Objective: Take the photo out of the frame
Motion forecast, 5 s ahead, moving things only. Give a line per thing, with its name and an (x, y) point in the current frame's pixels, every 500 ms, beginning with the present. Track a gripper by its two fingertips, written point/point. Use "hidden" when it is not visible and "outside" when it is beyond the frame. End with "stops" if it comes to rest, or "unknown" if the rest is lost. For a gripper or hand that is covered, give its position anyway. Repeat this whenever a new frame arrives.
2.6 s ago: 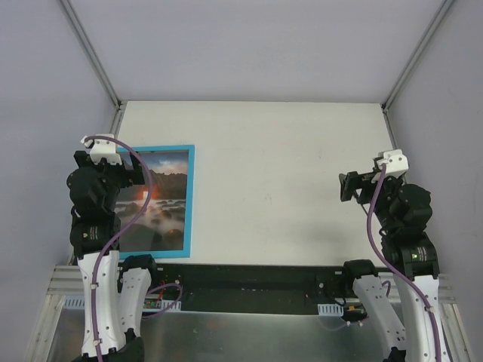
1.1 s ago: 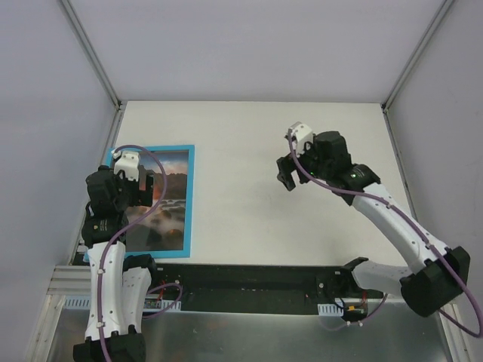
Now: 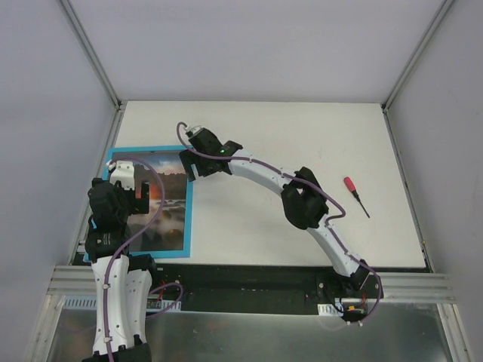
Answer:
blue picture frame: (146, 199) (146, 199) (146, 199) (150, 198) (179, 193) (220, 189) (249, 187) stops
robot's left gripper: (110, 193)/(141, 194) (110, 192)/(142, 194) (109, 192)/(141, 193) (109, 192)/(141, 193) (110, 192)/(142, 194) (111, 192)/(142, 194) (114, 192)/(145, 194) (115, 191)/(147, 194) (116, 191)/(147, 194) (121, 190)/(151, 194) (137, 172)/(165, 182)
robot's right gripper: (190, 176)/(211, 168) (188, 185)/(209, 175) (186, 191)/(207, 180) (190, 188)/(211, 179) (221, 177)/(238, 174) (261, 172)/(271, 173) (295, 171)/(301, 173) (285, 173)/(297, 174) (287, 174)/(298, 174) (291, 180)/(301, 181) (292, 184)/(296, 184)

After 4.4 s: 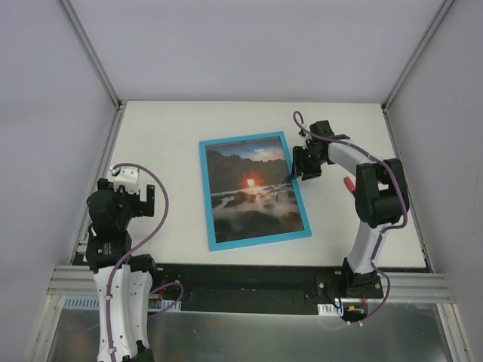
robot's left gripper: (119, 190)/(150, 194) (133, 178)/(161, 186) (192, 166)/(210, 187) (240, 168)/(246, 197) (272, 200)/(268, 228) (281, 209)/(278, 237) (270, 210)/(268, 238) (272, 212)/(270, 240) (282, 218)/(278, 245) (283, 222)/(280, 250) (289, 214)/(287, 240)
robot's right gripper: (291, 178)/(301, 179) (292, 184)/(296, 184) (293, 184)/(296, 184) (294, 186)/(298, 186) (294, 180)/(297, 181) (293, 178)/(298, 179) (290, 185)/(297, 185) (292, 185)/(293, 185) stops

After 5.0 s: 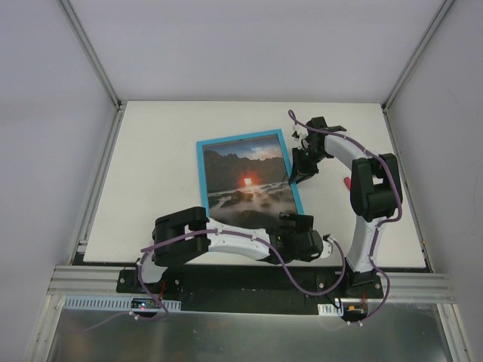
blue picture frame: (247, 185) (246, 184) (243, 180) (242, 173) (242, 165) (240, 161) (237, 160) (234, 162) (243, 158) (261, 152) (278, 141)
robot's left gripper: (289, 214)/(287, 240) (291, 216)/(289, 234) (287, 222)/(286, 227) (283, 213)/(282, 218) (283, 197)/(282, 201) (282, 190)/(282, 194) (279, 186)/(279, 190) (279, 185)/(279, 191) (278, 175)/(279, 199) (243, 130)/(258, 155) (203, 117)/(229, 134)
robot's right gripper: (292, 182)/(294, 182) (291, 182)/(293, 182) (290, 180)/(290, 180) (287, 174)/(298, 177) (280, 164)/(290, 171) (275, 165)/(282, 176) (264, 169)/(268, 176) (265, 169)/(267, 173) (272, 168)/(274, 171) (287, 162)/(290, 164) (302, 143)/(306, 144)

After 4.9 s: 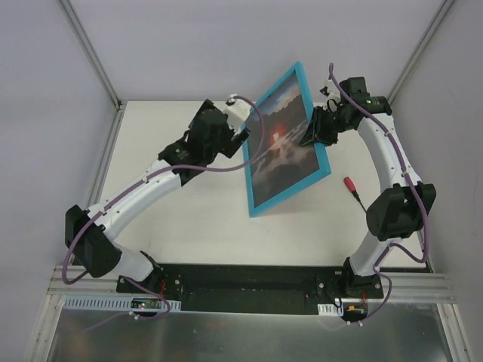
blue picture frame: (280, 142) (269, 135) (269, 130) (299, 123) (290, 126) (268, 131) (253, 135) (244, 141) (241, 146) (239, 148) (236, 151)
robot's left gripper: (205, 118)/(230, 136) (208, 134)/(232, 134) (221, 119)/(243, 116) (220, 119)/(240, 109) (215, 119)/(233, 106) (204, 130)/(218, 113) (201, 131)/(211, 111) (201, 130)/(211, 110) (203, 133)/(209, 121) (198, 132)/(201, 127) (196, 132)/(197, 128)
robot's right gripper: (300, 145)/(304, 146) (285, 145)/(290, 144) (287, 140)/(293, 139) (315, 130)/(320, 127) (297, 135)/(301, 132) (277, 140)/(280, 137) (257, 149)/(260, 145) (244, 157)/(246, 153) (238, 160)/(240, 156) (235, 162)/(237, 158) (224, 190)/(233, 166)

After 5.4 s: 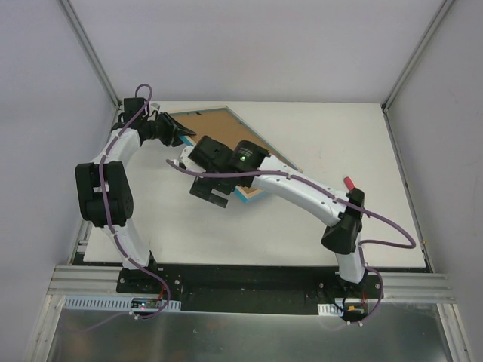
blue picture frame: (235, 152) (234, 156) (234, 161) (234, 164) (236, 167) (239, 172) (242, 177) (254, 179) stops
robot's left gripper: (194, 136)/(195, 133) (193, 143)/(194, 139) (192, 153)/(194, 149) (190, 161)/(194, 154) (190, 164)/(195, 155) (190, 167)/(195, 159) (199, 165)/(205, 158) (215, 160)/(222, 154) (217, 158)/(227, 149) (214, 157)/(228, 145) (204, 157)/(218, 144)
robot's right gripper: (220, 197)/(231, 170) (245, 166)/(261, 147) (282, 151)/(299, 152) (280, 160)/(298, 162) (279, 165)/(295, 167) (282, 185)/(298, 186) (286, 212)/(302, 210) (292, 223)/(309, 220) (292, 225)/(308, 221) (291, 223)/(307, 218) (295, 221)/(311, 215)

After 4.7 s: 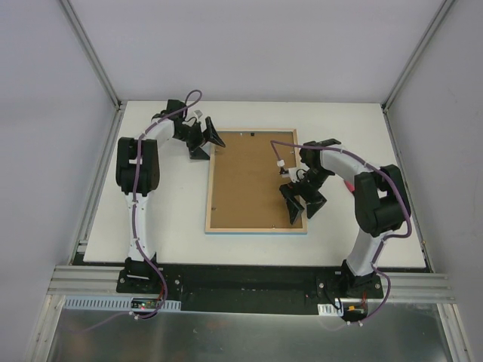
red-handled screwdriver: (356, 195) (356, 195) (356, 195) (356, 195) (356, 195) (356, 195) (355, 194) (344, 183) (320, 141) (309, 140) (303, 140)
robot's left gripper: (211, 157)/(224, 145) (197, 151)/(213, 139) (182, 155)/(201, 154) (172, 174)/(192, 186) (171, 184)/(191, 197) (173, 186)/(192, 200) (175, 188)/(193, 201) (188, 182)/(203, 197) (246, 138)/(258, 154) (278, 146)/(289, 158) (291, 162)/(293, 164)
robot's right gripper: (292, 223)/(308, 217) (300, 211)/(318, 204) (335, 189)/(359, 181) (340, 180)/(361, 172) (341, 185)/(357, 180) (343, 190)/(355, 186) (351, 188)/(354, 188) (341, 170)/(344, 170) (321, 129)/(324, 131) (310, 131)/(311, 134) (310, 128)/(311, 131)

